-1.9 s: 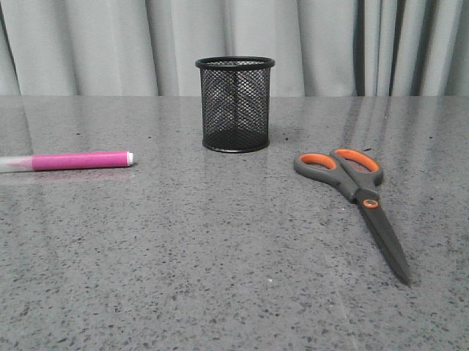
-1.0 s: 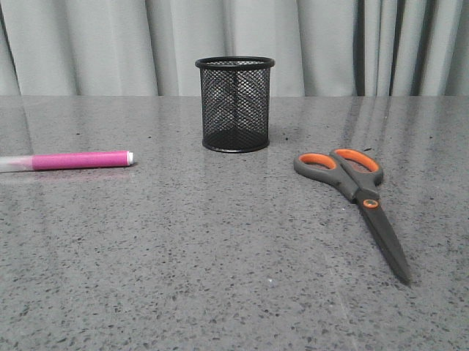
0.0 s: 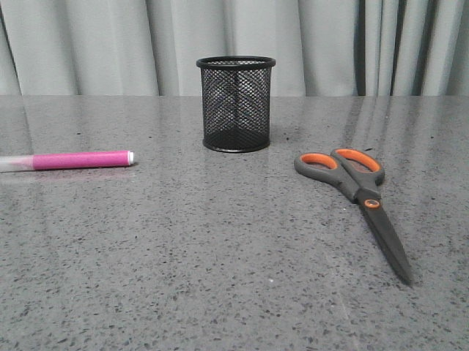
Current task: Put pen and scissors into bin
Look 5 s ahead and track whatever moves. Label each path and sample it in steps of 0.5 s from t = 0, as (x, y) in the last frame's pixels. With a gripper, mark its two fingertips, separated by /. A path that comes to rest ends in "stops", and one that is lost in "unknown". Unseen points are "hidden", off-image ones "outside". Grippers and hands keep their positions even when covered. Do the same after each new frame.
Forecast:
robot's left gripper: outside outside outside outside (39, 84)/(26, 103) (66, 143)/(51, 162) (92, 152)/(80, 169) (96, 161)/(87, 174) (128, 156)/(128, 160) outside outside

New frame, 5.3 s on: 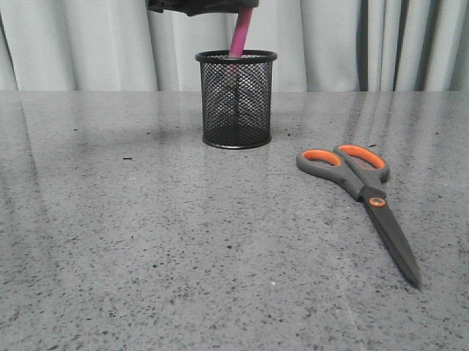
pink pen: (241, 31) (243, 86) stops
grey and orange scissors: (363, 197) (363, 197) (363, 197) (363, 197) (363, 197) (363, 197) (363, 197) (350, 194) (364, 44) (328, 13) (277, 20)
robot's left gripper: (260, 0)/outside outside outside stops
robot's right gripper: outside outside outside outside (387, 45)/(432, 44) (331, 163)/(396, 157) (325, 202)/(381, 198) (331, 202)/(356, 200) (372, 72)/(399, 72) outside outside

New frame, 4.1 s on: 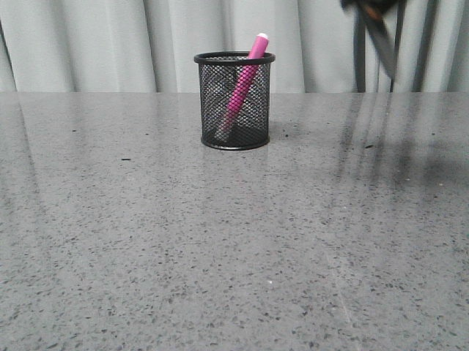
grey and orange scissors: (369, 7) (318, 14) (266, 21) (215, 28) (217, 39) (215, 56) (221, 61) stops
robot's right gripper: (348, 4)/(372, 7) outside (204, 7)/(217, 7) (201, 18)/(215, 19) (201, 12)/(214, 13) (205, 40)/(219, 40) outside outside stops

